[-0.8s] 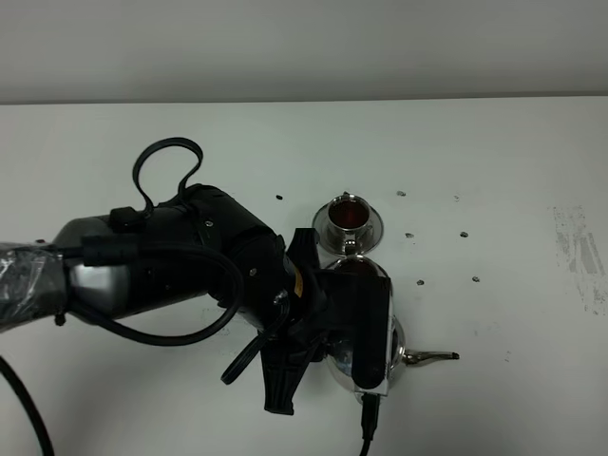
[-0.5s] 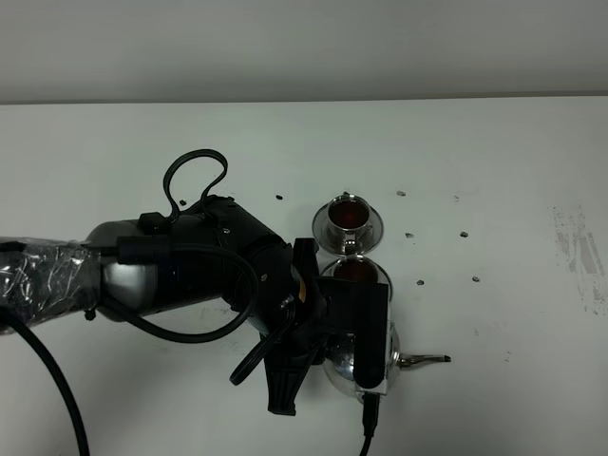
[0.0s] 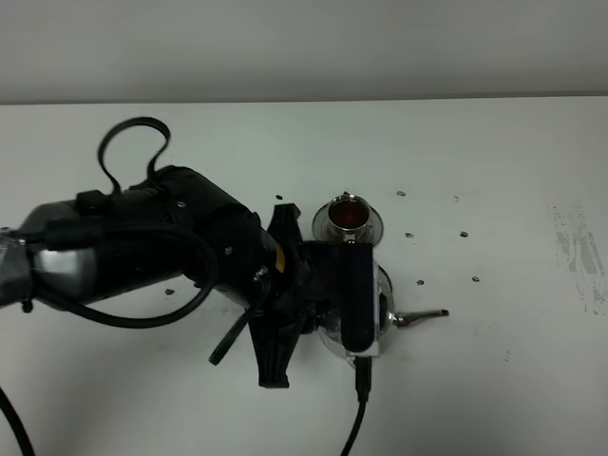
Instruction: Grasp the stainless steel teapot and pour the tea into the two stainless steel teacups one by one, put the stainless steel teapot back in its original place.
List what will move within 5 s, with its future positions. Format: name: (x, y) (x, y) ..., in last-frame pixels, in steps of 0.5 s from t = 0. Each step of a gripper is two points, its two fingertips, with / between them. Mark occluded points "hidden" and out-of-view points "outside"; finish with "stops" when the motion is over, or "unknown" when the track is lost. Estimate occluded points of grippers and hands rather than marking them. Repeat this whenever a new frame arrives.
stainless steel teapot: (355, 318) (272, 240) (269, 251) (270, 260) (272, 265) stops
black robot gripper: (311, 314)/(310, 329) (234, 254)/(241, 266) (231, 267)/(239, 278) (231, 278)/(240, 289) (233, 284)/(241, 294) (231, 284)/(242, 297) (225, 270)/(241, 295) (217, 217)/(218, 254) (199, 179)/(189, 222) (178, 168)/(165, 209) outside

